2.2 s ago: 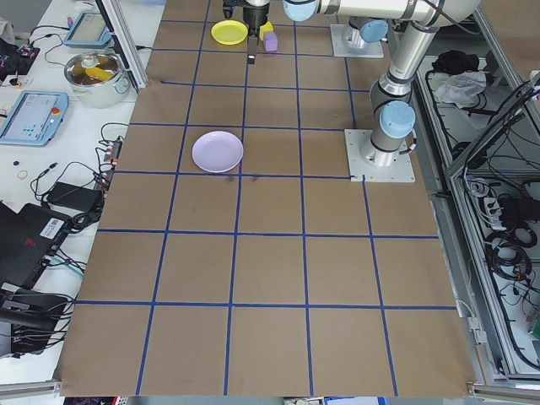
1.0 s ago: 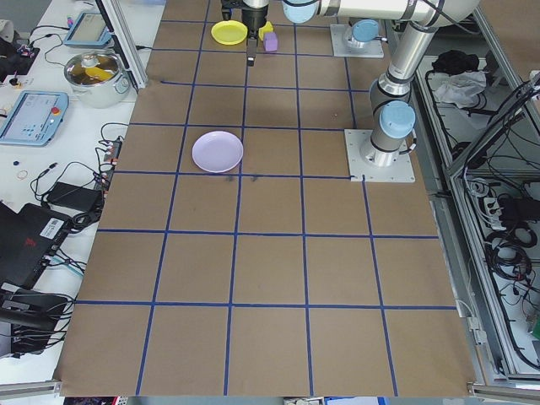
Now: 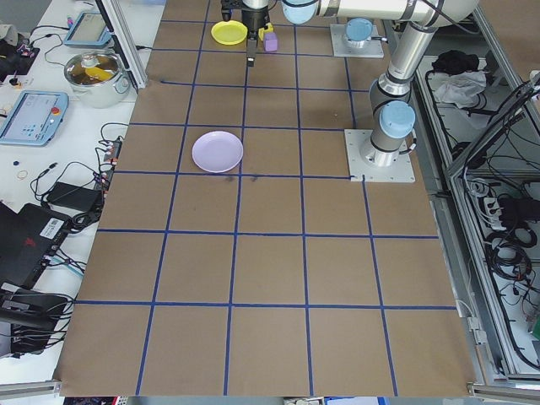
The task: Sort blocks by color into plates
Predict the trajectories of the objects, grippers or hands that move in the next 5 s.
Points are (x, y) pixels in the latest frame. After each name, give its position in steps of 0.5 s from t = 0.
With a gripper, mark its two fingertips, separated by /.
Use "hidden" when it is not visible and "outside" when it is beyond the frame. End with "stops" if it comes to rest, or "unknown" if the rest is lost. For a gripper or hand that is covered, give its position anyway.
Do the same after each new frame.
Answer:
yellow block: (266, 30) (265, 28) (264, 26) (254, 27) (244, 29) (237, 30) stops
right gripper: (267, 30)/(262, 26) (267, 28)/(262, 25) (265, 27)/(260, 24) (255, 28)/(251, 24) (245, 29)/(241, 24) (238, 28)/(235, 22) (238, 22)/(234, 17) (240, 18)/(235, 13) (251, 26)/(246, 20) (262, 33)/(257, 27) (270, 39)/(265, 33)

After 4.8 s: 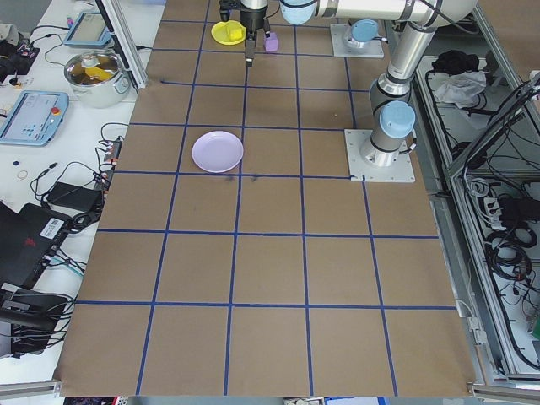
purple block: (270, 41) (270, 41) (269, 42) (268, 43) (269, 59) (269, 78) (265, 92) (260, 102) stops
left gripper: (249, 67)/(250, 61) (248, 67)/(249, 61) (248, 68)/(249, 62) (247, 70)/(248, 64) (247, 71)/(247, 65) (247, 73)/(248, 67) (248, 77)/(248, 71) (248, 81)/(249, 75) (249, 84)/(248, 78) (250, 87)/(247, 82) (252, 91)/(247, 87)
right gripper: (268, 37)/(263, 31) (272, 41)/(267, 36) (273, 44)/(267, 39) (270, 45)/(265, 40) (272, 62)/(267, 56) (273, 81)/(267, 75) (267, 79)/(261, 74) (257, 65)/(252, 59) stops

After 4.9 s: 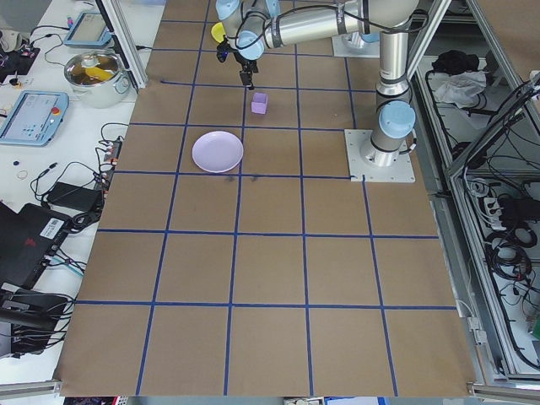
purple block: (259, 103) (259, 103) (259, 103) (255, 102) (249, 100) (242, 98) (233, 107) (223, 124) (214, 139) (210, 140) (207, 142)
left gripper: (251, 89)/(246, 85) (256, 98)/(251, 93) (257, 104)/(254, 99) (253, 104)/(251, 99) (246, 102)/(244, 97) (239, 100)/(237, 95) (229, 110)/(228, 105) (218, 128)/(217, 122) (211, 139)/(209, 133) (219, 116)/(218, 110) (227, 93)/(228, 87)
right gripper: (253, 62)/(248, 56) (253, 70)/(248, 64) (253, 79)/(248, 73) (250, 82)/(245, 76) (245, 80)/(240, 74) (241, 77)/(235, 71) (232, 87)/(227, 81) (221, 105)/(217, 99) (213, 120)/(208, 114) outside outside

